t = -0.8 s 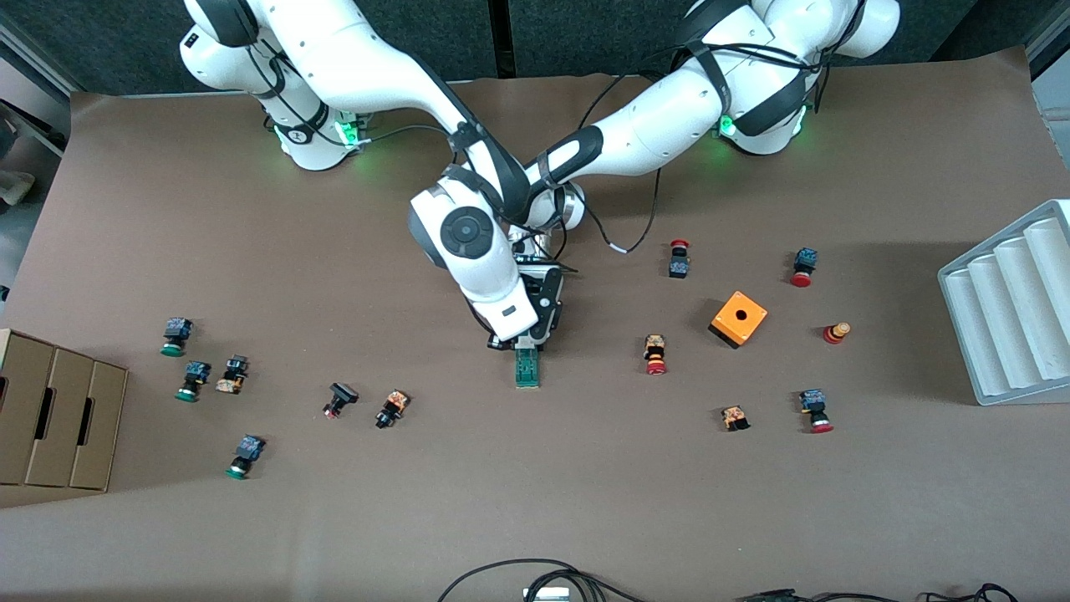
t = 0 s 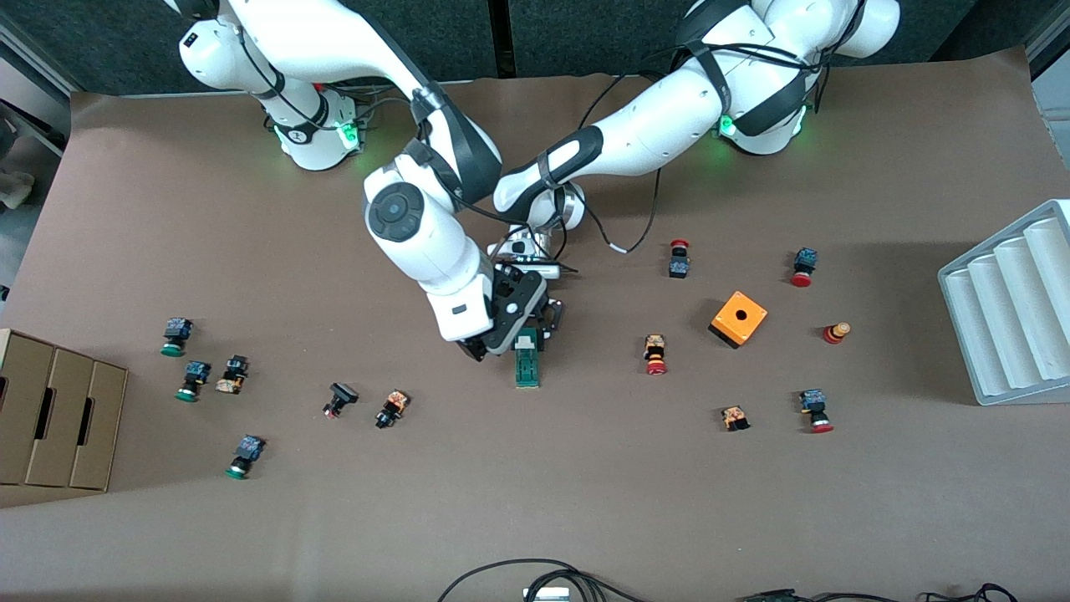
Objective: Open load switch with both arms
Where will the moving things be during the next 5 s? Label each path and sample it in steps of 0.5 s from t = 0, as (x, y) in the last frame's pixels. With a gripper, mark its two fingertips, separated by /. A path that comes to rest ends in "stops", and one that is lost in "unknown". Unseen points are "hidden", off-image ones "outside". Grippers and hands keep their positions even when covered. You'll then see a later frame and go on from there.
robot's left gripper: (514, 353)/(541, 353) (514, 353)/(542, 353) (514, 352)/(543, 353) (511, 339)/(553, 337) (504, 310)/(547, 304) (502, 278)/(547, 267) (529, 268)/(578, 252) (589, 284)/(644, 266) (659, 291)/(720, 278) (736, 293)/(797, 286) (819, 273)/(883, 271)
robot's right gripper: (497, 351)/(525, 308) (454, 365)/(491, 325) (373, 388)/(419, 350) (332, 385)/(384, 360) (230, 384)/(281, 369) (131, 374)/(192, 364) (88, 368)/(150, 362) (91, 368)/(153, 360) (88, 367)/(150, 359) (92, 365)/(154, 357) (92, 355)/(154, 347)

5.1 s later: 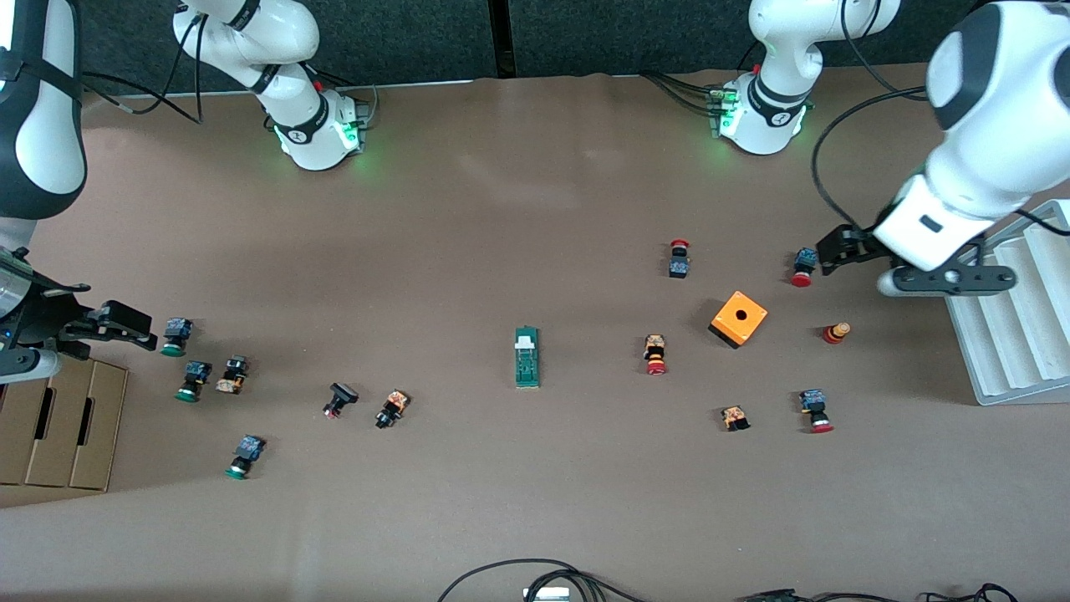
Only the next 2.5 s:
robot's left gripper: (826, 271)/(890, 270) (852, 268)/(913, 266) (854, 271)/(916, 270) (856, 276)/(918, 275) stops
robot's right gripper: (91, 355)/(153, 346) (75, 352)/(140, 345) (81, 349)/(144, 342) (64, 333)/(128, 326) stops

